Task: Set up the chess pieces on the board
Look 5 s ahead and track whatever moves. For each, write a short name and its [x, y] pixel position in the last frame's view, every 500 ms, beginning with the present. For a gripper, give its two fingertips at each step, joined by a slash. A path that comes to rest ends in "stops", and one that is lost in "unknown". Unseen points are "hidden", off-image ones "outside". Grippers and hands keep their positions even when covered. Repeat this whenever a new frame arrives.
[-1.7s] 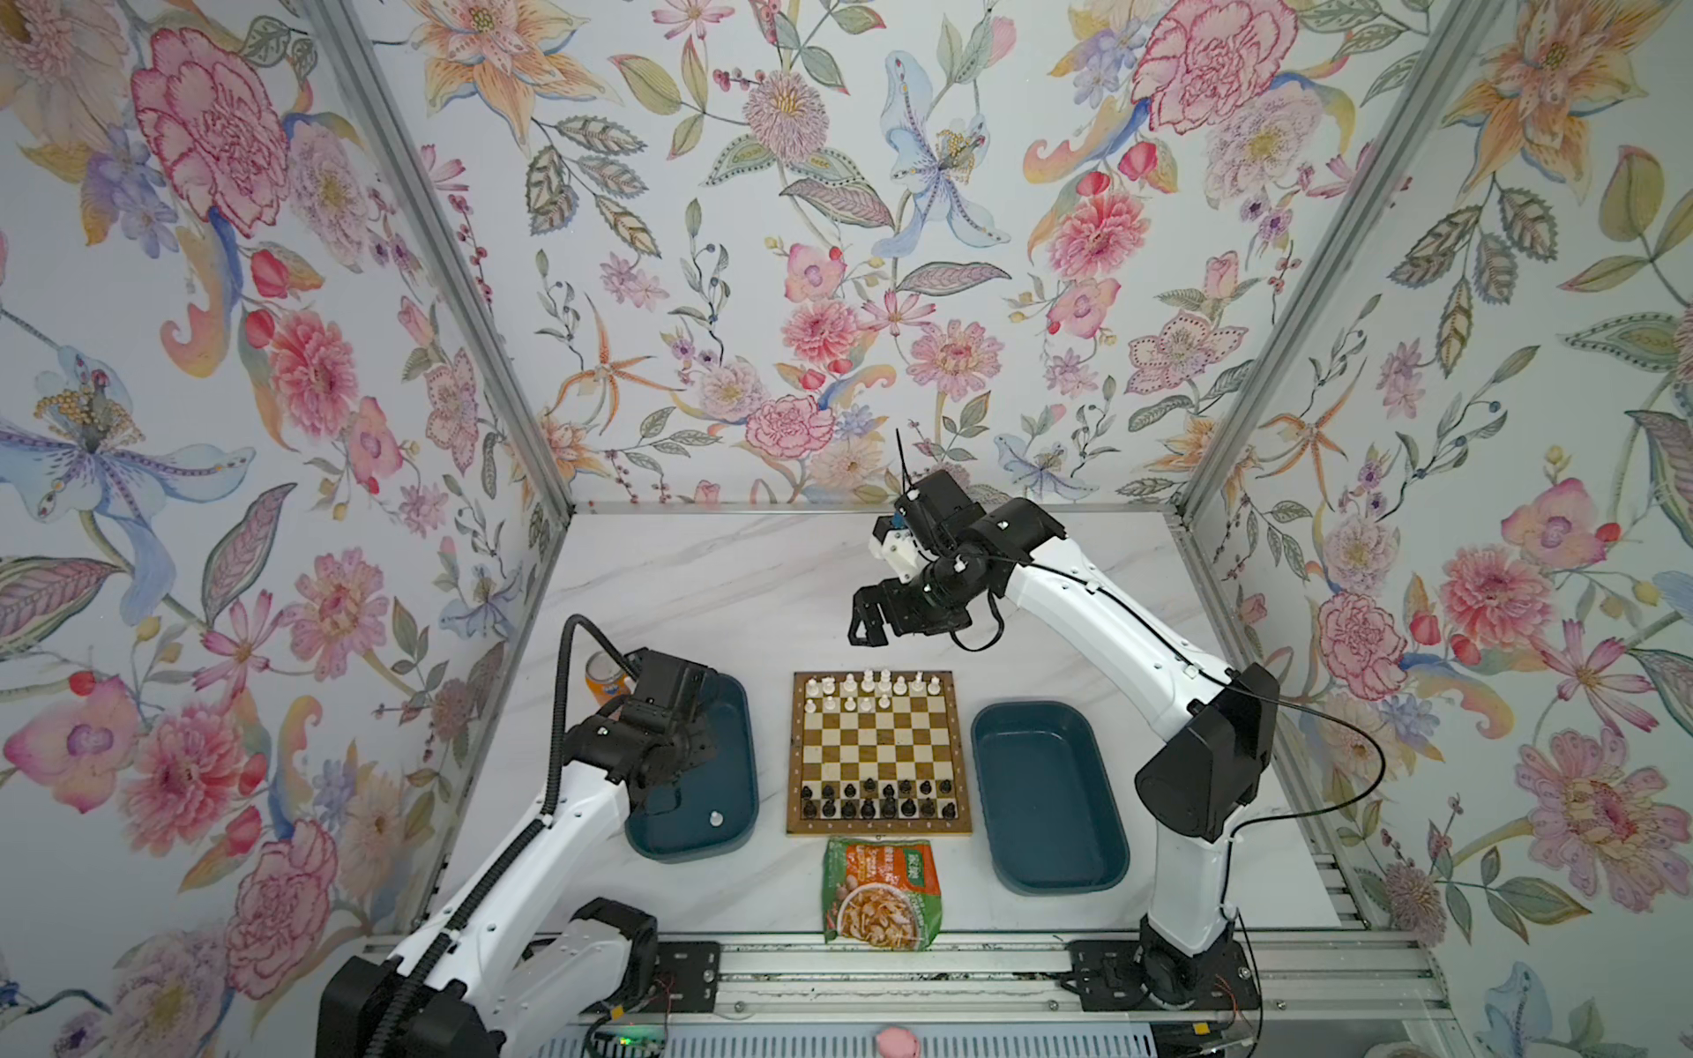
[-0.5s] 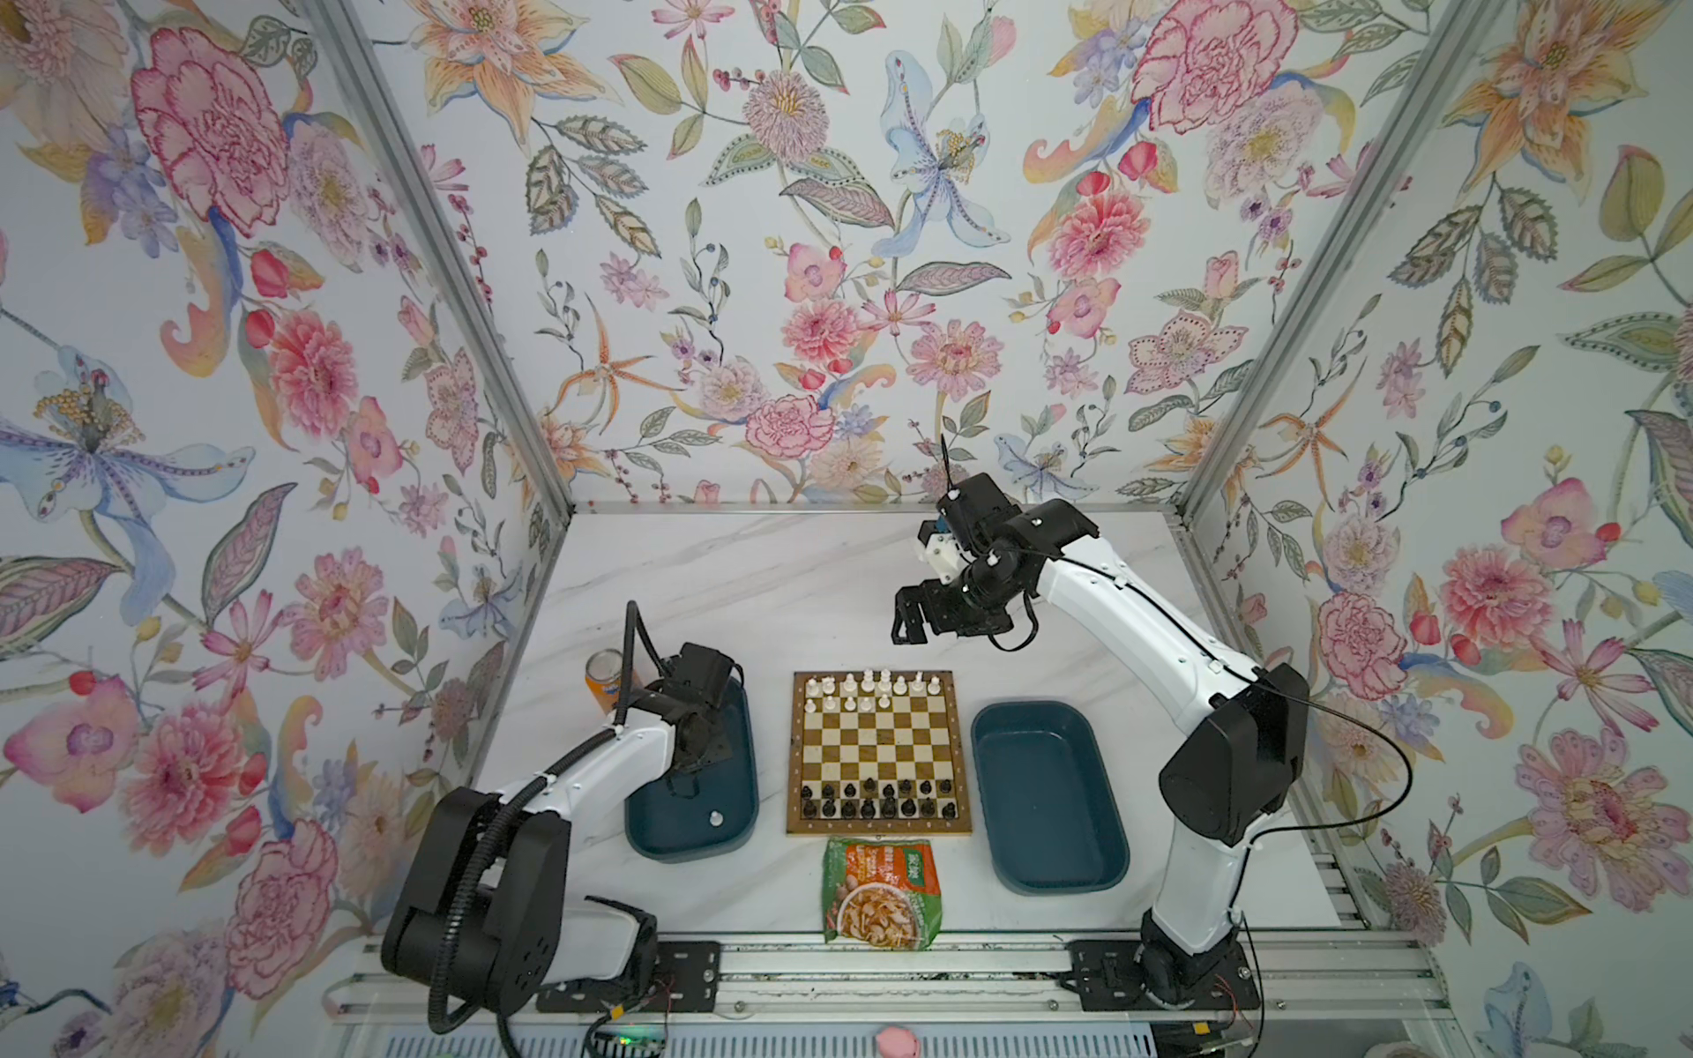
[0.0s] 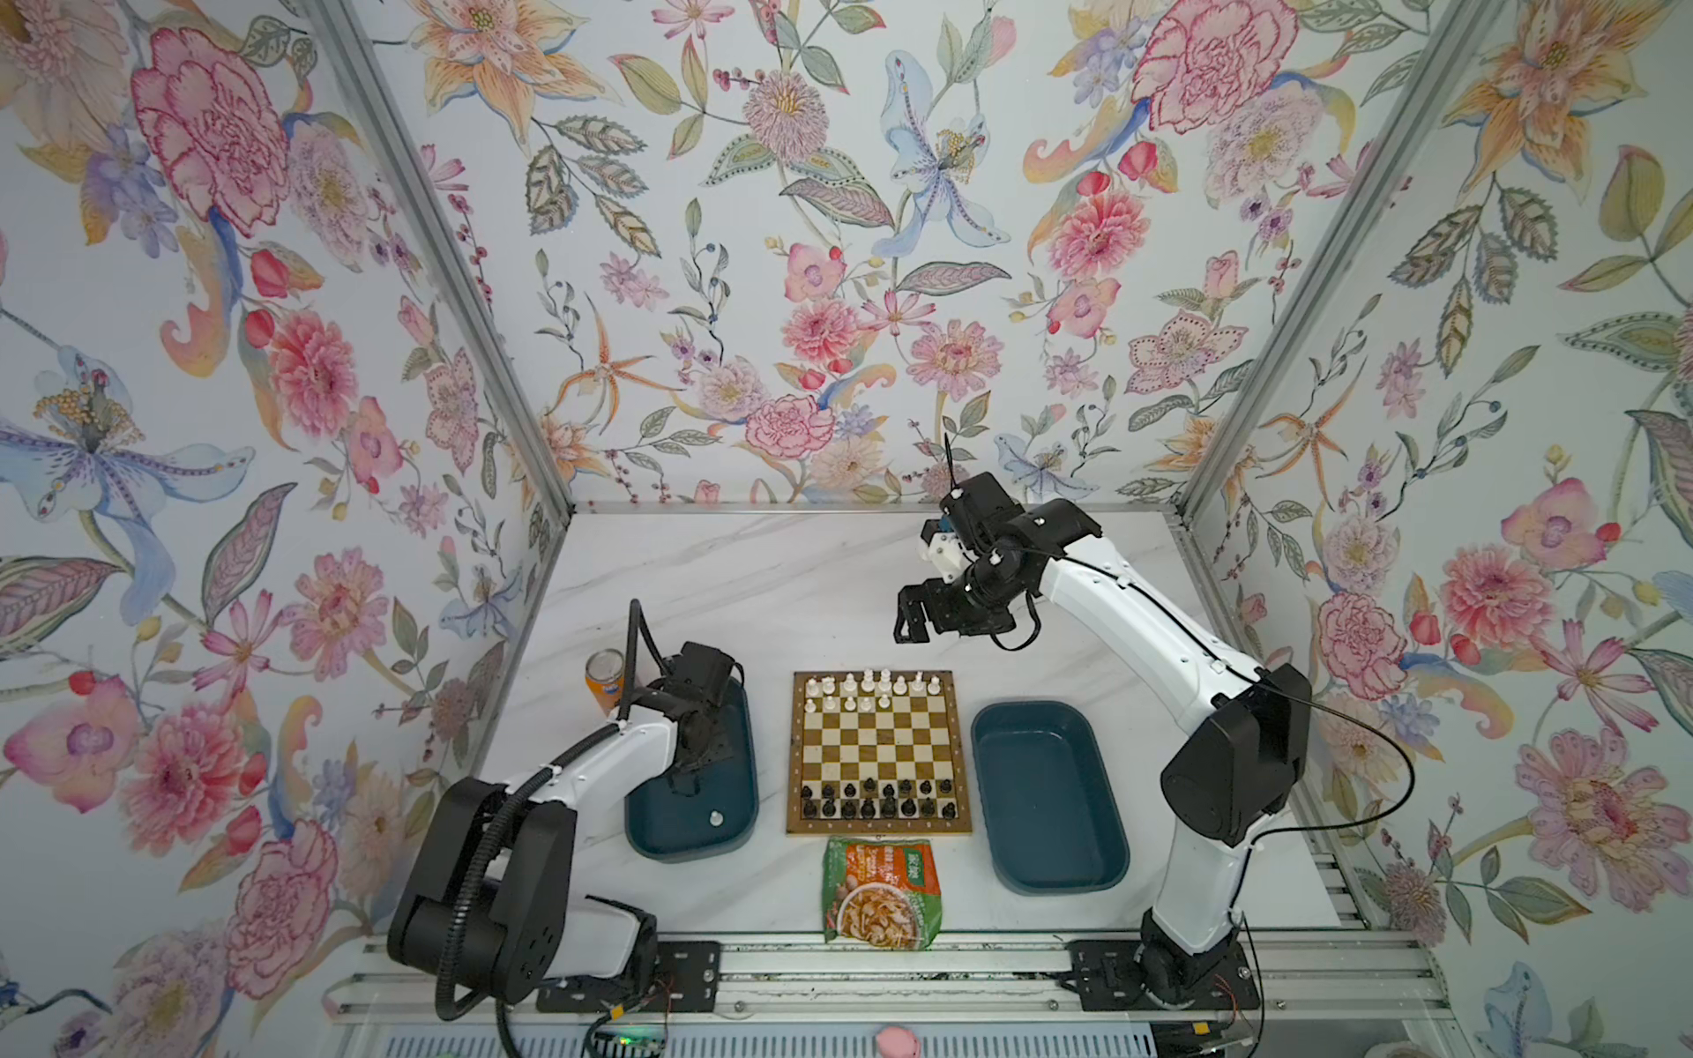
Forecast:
robot's left gripper: [687, 752]/[701, 749] [692, 749]/[698, 747] [736, 676]/[742, 675] [872, 673]/[878, 673] [900, 695]/[905, 696] [902, 702]/[907, 703] [901, 700]/[907, 701] [900, 696]/[905, 697] [902, 694]/[909, 695] [892, 696]/[911, 699] [905, 673]/[927, 676]
robot's right gripper: [897, 638]/[958, 631] [898, 636]/[959, 628] [920, 644]/[983, 638] [991, 667]/[1057, 669] [1021, 672]/[1086, 681] stops

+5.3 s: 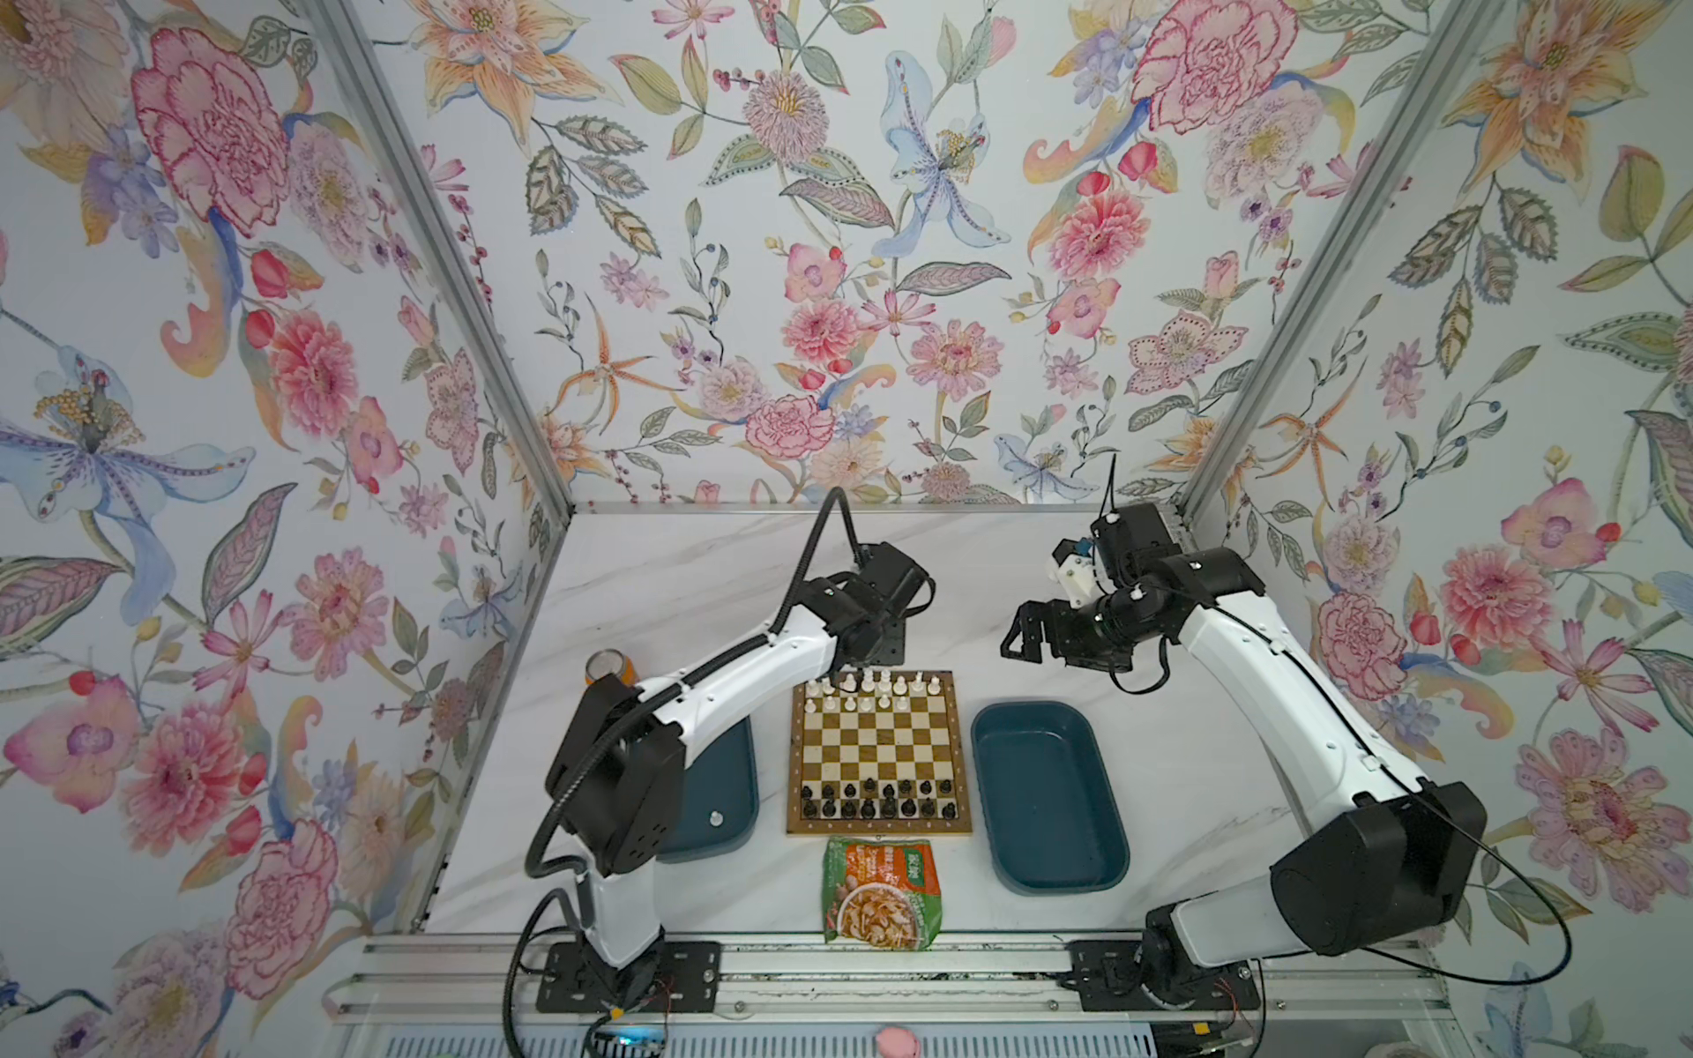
robot's left gripper: [858, 639]/[882, 640] [701, 732]/[727, 724] [665, 796]/[691, 782] [652, 788]/[676, 774] [660, 766]/[681, 755] [665, 762]/[685, 753] [664, 762]/[684, 754] [666, 761]/[683, 754] [670, 765]/[685, 758] [674, 753]/[680, 751] [762, 669]/[767, 667]
robot's right gripper: [1002, 652]/[1064, 660] [912, 644]/[970, 639] [859, 638]/[914, 630] [851, 622]/[906, 619] [859, 609]/[913, 609] [860, 610]/[914, 610] [862, 611]/[917, 611] [863, 612]/[918, 612] [865, 617]/[921, 616] [869, 621]/[926, 620] [944, 643]/[1006, 643]

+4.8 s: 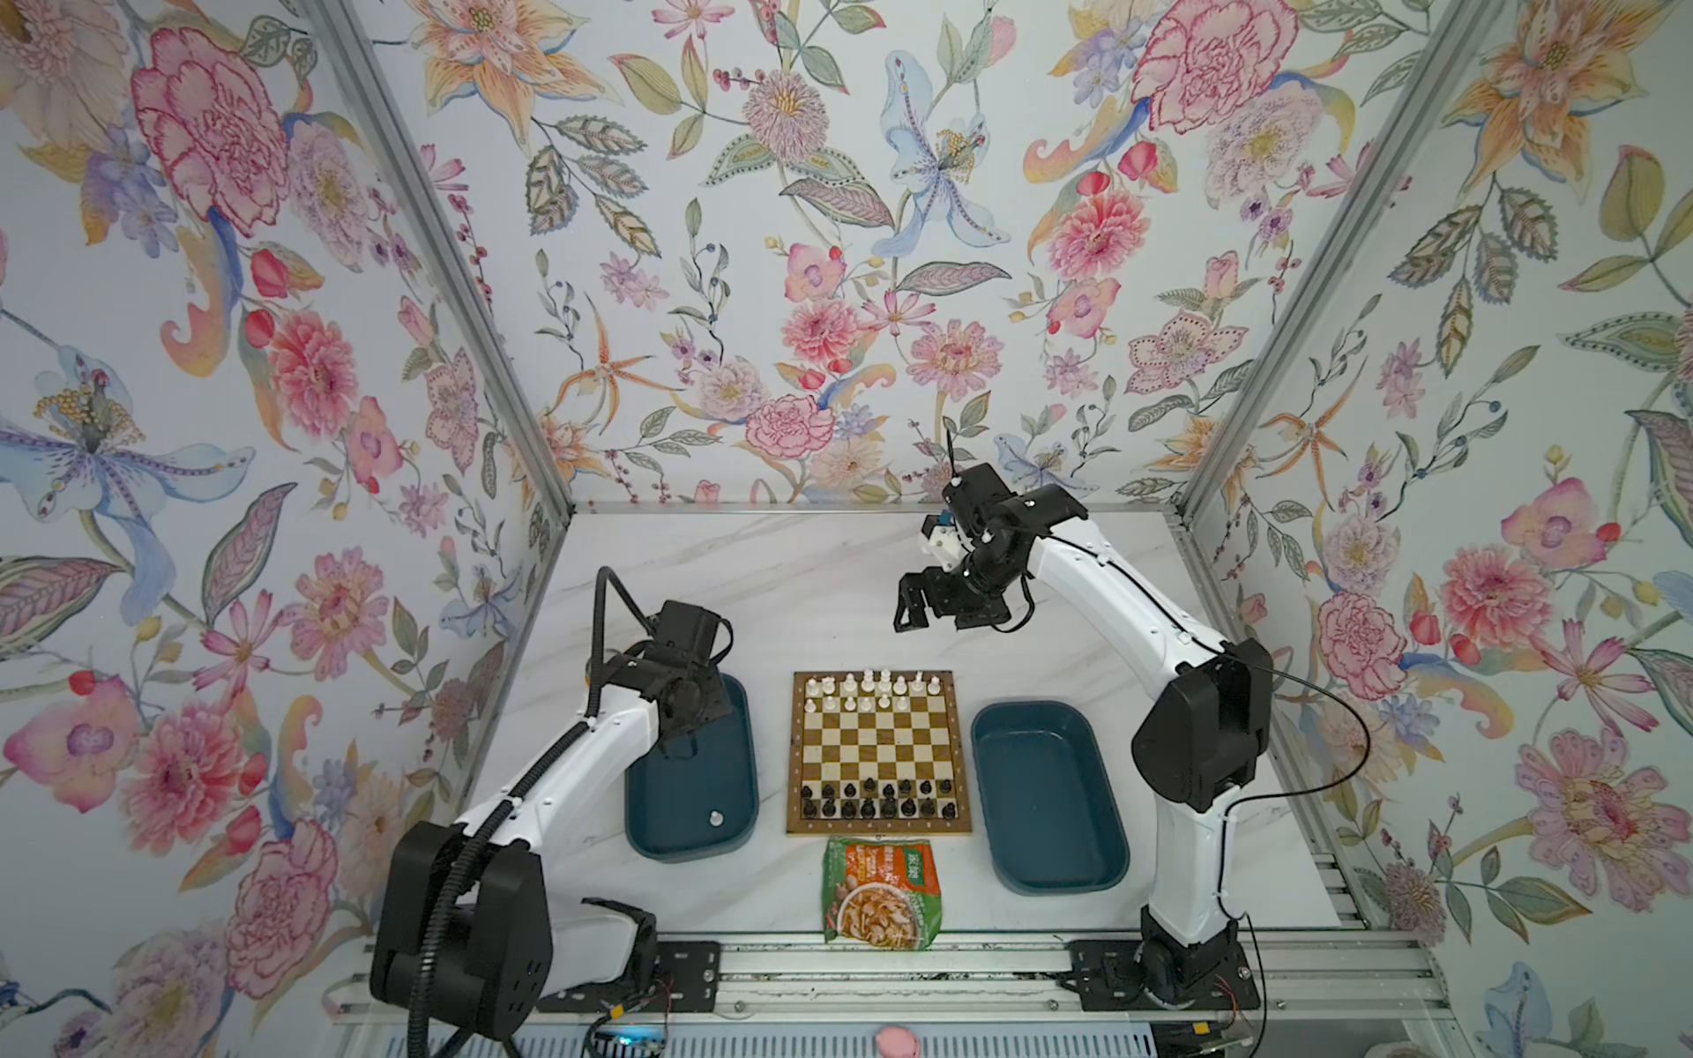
robot's left gripper: [695, 708]/[700, 706] [866, 661]/[872, 661] [928, 686]/[933, 687] [923, 706]/[929, 707] [917, 700]/[923, 701] [919, 695]/[928, 697] [915, 693]/[933, 697] [894, 633]/[913, 635] [731, 779]/[752, 773] [705, 816]/[727, 804] [703, 811]/[724, 801]
robot's right gripper: [897, 627]/[956, 625] [994, 668]/[1058, 672] [1034, 682]/[1100, 691] [1041, 683]/[1107, 693] [1046, 681]/[1112, 692] [1048, 680]/[1113, 692] [1046, 681]/[1111, 694] [1014, 678]/[1079, 685] [941, 622]/[1001, 621] [889, 600]/[948, 596] [894, 605]/[954, 601]

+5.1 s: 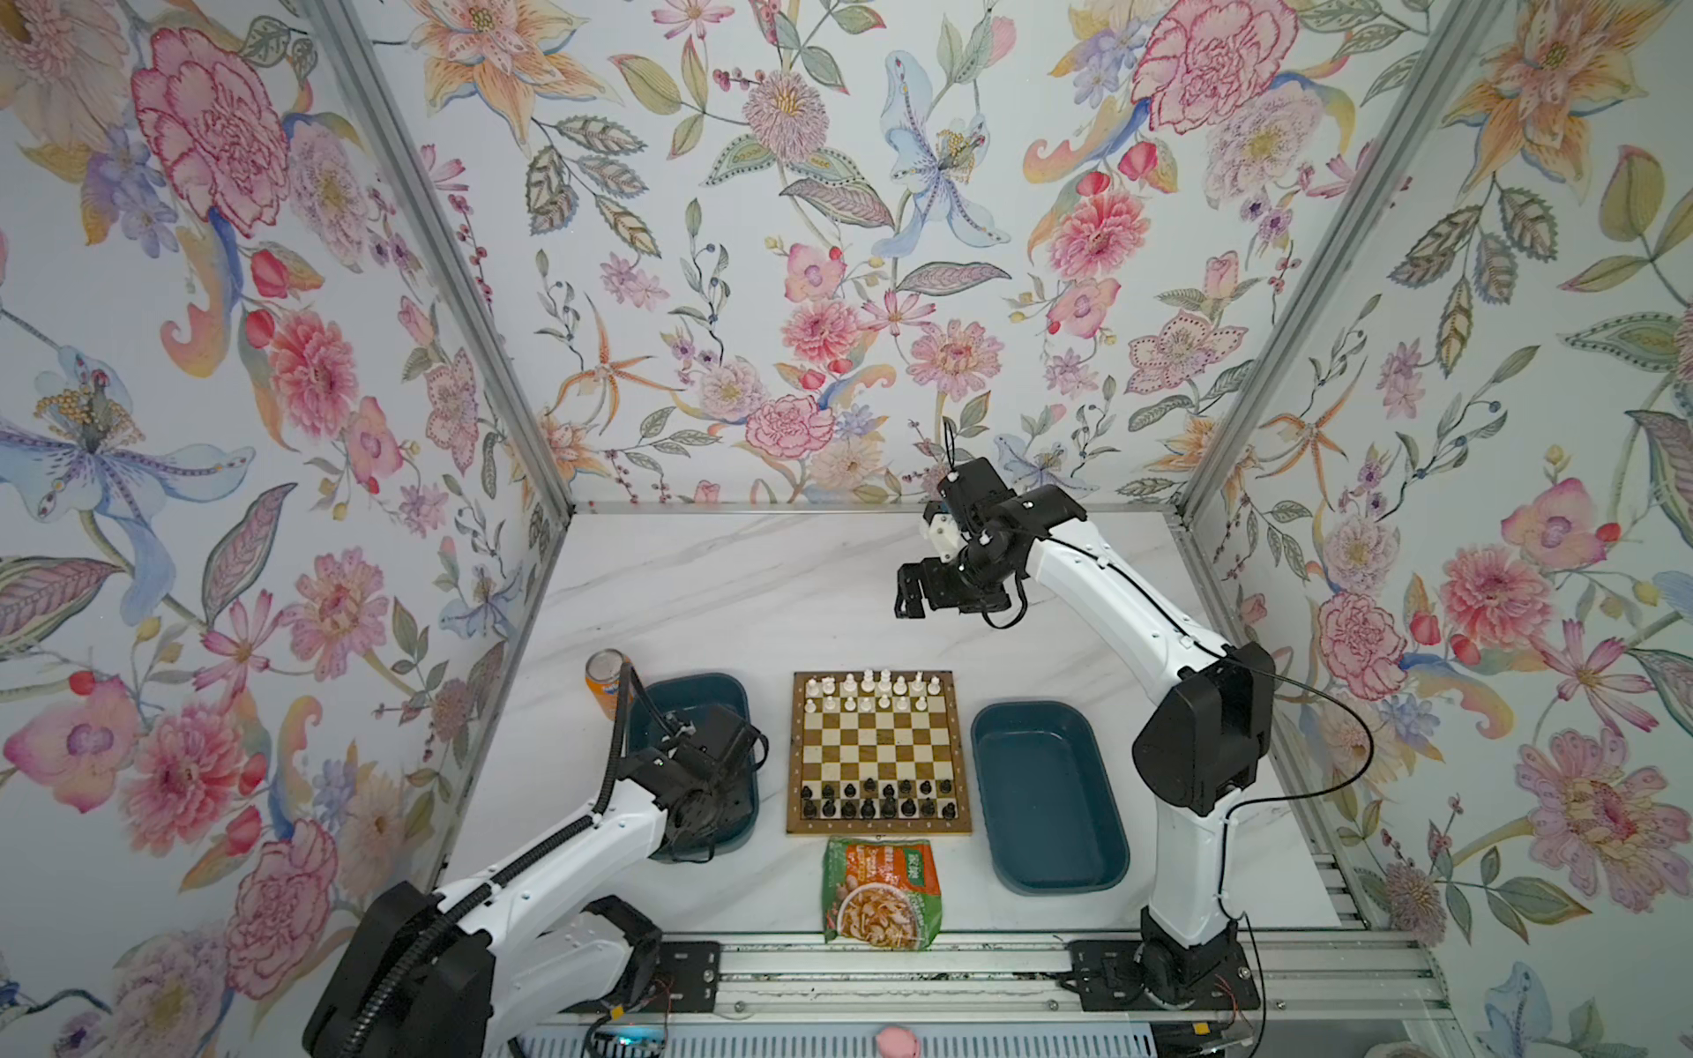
robot's left gripper: [705, 810]/[726, 801] [710, 807]/[725, 801] [711, 811]/[722, 806] [711, 815]/[722, 810] [710, 811]/[724, 807] [712, 818]/[722, 815] [716, 800]/[722, 798] [731, 745]/[737, 743] [827, 668]/[833, 668] [925, 677]/[933, 679] [946, 697]/[954, 700]
robot's right gripper: [897, 613]/[957, 608] [905, 618]/[967, 612] [909, 626]/[971, 620] [911, 628]/[973, 622] [914, 636]/[976, 631] [920, 640]/[982, 635] [923, 637]/[985, 633] [938, 636]/[1000, 636] [1003, 642]/[1068, 651] [1041, 655]/[1107, 670] [1067, 656]/[1133, 676]

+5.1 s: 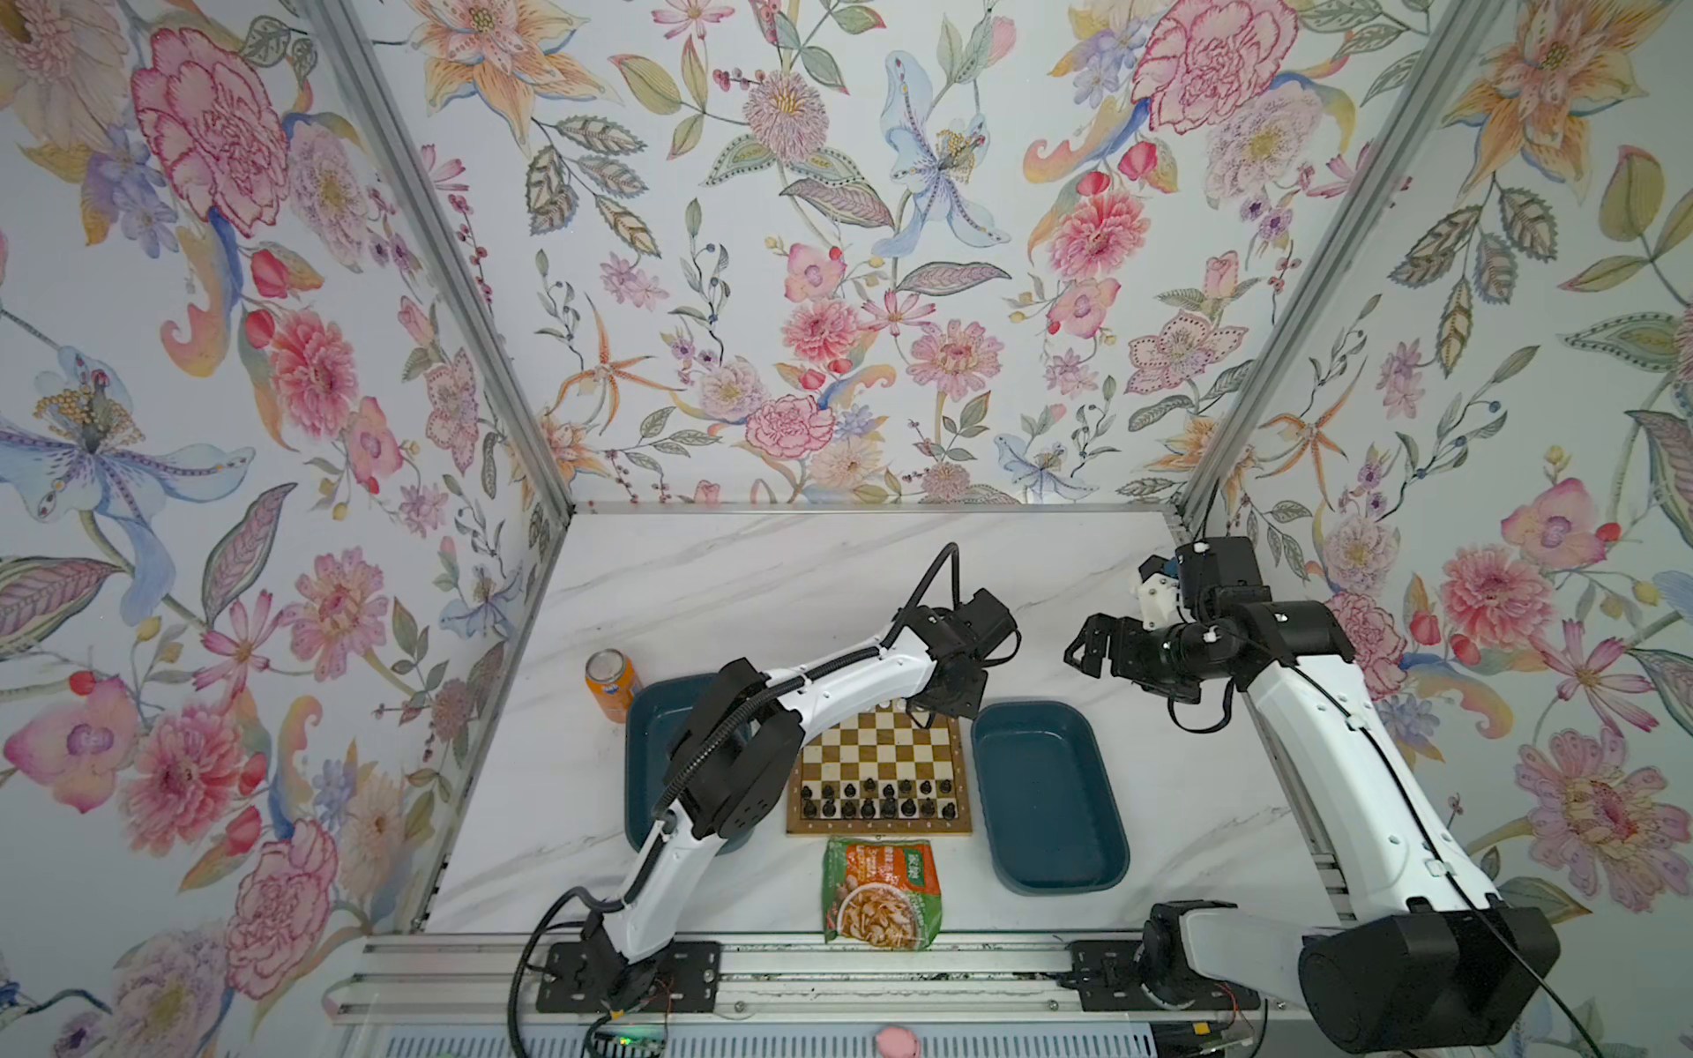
robot's left gripper: [946, 699]/[954, 701] [940, 696]/[948, 699] [935, 696]/[944, 698] [932, 697]/[944, 701] [936, 690]/[953, 695] [936, 624]/[978, 637] [635, 569]/[716, 552] [568, 653]/[645, 626] [604, 629]/[676, 620] [599, 621]/[670, 614] [600, 646]/[671, 640]
robot's right gripper: [1066, 657]/[1133, 677] [1068, 659]/[1134, 680] [1070, 659]/[1136, 681] [1070, 660]/[1135, 682] [1068, 661]/[1134, 683] [1071, 655]/[1137, 675] [1098, 613]/[1168, 634] [1106, 618]/[1176, 637] [1083, 626]/[1152, 630] [1067, 643]/[1133, 643] [1058, 656]/[1124, 651]

